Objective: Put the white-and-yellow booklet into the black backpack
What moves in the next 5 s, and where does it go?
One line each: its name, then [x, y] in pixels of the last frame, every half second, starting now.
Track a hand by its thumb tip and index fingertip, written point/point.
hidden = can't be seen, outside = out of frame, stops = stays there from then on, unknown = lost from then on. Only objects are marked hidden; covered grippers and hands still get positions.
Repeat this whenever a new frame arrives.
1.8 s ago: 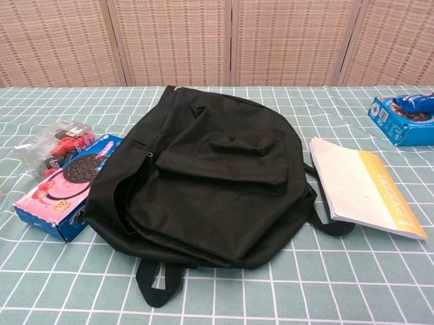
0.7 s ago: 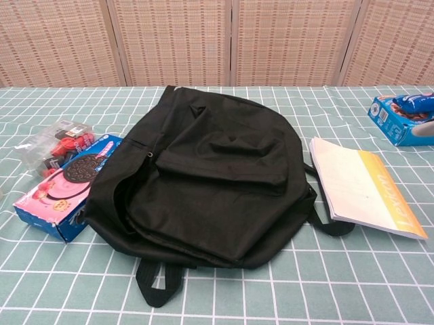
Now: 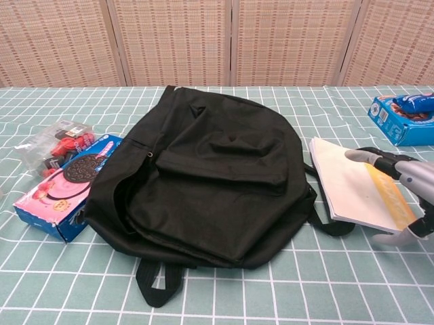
white-and-yellow booklet: [361, 188] [361, 188] [366, 163] [370, 146] [382, 109] [393, 72] [403, 32] [414, 29] [417, 34] [424, 33] [429, 34]
black backpack: [205, 181] [205, 181] [205, 181] [205, 181] [205, 181] [205, 181] [205, 181] [205, 181] [210, 181] [214, 181] [217, 180]
left hand: outside outside outside outside outside outside [0, 173]/[54, 112] [84, 232]/[151, 173] [134, 243]/[191, 191] [154, 251]/[209, 198] [174, 257]/[227, 202]
right hand: [373, 238]/[345, 154] [366, 234]/[343, 151] [380, 188]/[366, 156] [386, 156]/[389, 148] [410, 105]/[414, 96] outside outside outside outside outside outside

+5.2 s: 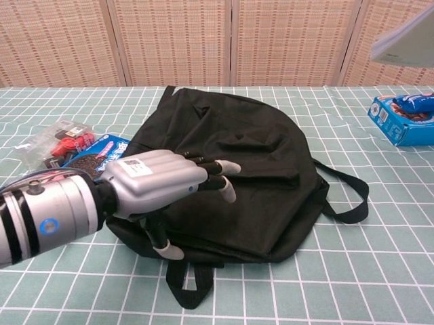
white-and-yellow booklet: [430, 35] [427, 32] [406, 21] [379, 22] [346, 58] [301, 124] [266, 158] [261, 188] [252, 191] [250, 175] [238, 170]
black backpack: [217, 180] [217, 180] [214, 181] [215, 165] [215, 156] [215, 155] [215, 155] [214, 155] [214, 150] [212, 145] [210, 140]
left hand: [182, 256]/[233, 200] [198, 210]/[224, 186] [210, 142]/[222, 133] [224, 65]/[231, 58] [229, 37]/[234, 32] [232, 32]/[237, 28] [233, 34]/[237, 29] [231, 35]/[237, 29] [226, 34]/[233, 28] [221, 32]/[229, 27] [218, 31]/[226, 26]
right hand: outside outside outside outside outside [335, 113]/[330, 104] [298, 144]/[293, 135] [285, 197]/[279, 188] [267, 201]/[254, 193] [270, 176]/[259, 170] [246, 175]/[232, 166]

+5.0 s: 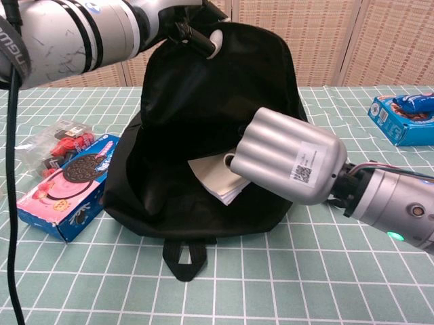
white-and-yellow booklet: [237, 169] [230, 171] [229, 179] [223, 169] [216, 142] [206, 131] [216, 135] [216, 148] [219, 156] stops
black backpack: [210, 139] [208, 139] [205, 138] [202, 133] [200, 132] [198, 129] [197, 128] [197, 130] [197, 136] [197, 142] [200, 152]
left hand: [218, 31]/[226, 26] [213, 32]/[221, 26] [202, 28]/[211, 22] [193, 26]/[202, 20] [186, 25]/[195, 18] [177, 19]/[186, 12] [170, 19]/[178, 11] [164, 25]/[172, 18] [156, 35]/[165, 28] [155, 45]/[163, 35] [175, 65]/[174, 53]
right hand: [244, 175]/[231, 166] [227, 179]/[208, 168] [244, 194]/[207, 166] [250, 183]/[207, 144] [229, 155]/[218, 139] [225, 137]/[211, 125] [230, 143]/[208, 128] [232, 169]/[167, 123] [242, 175]/[163, 120] [287, 145]/[208, 70] [363, 85]/[313, 0]

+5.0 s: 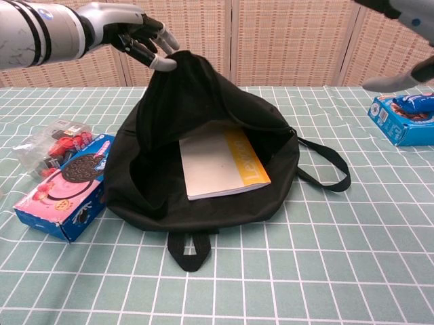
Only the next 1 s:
left hand: [175, 65]/[174, 53] [124, 36]/[123, 11] [5, 25]/[0, 0]

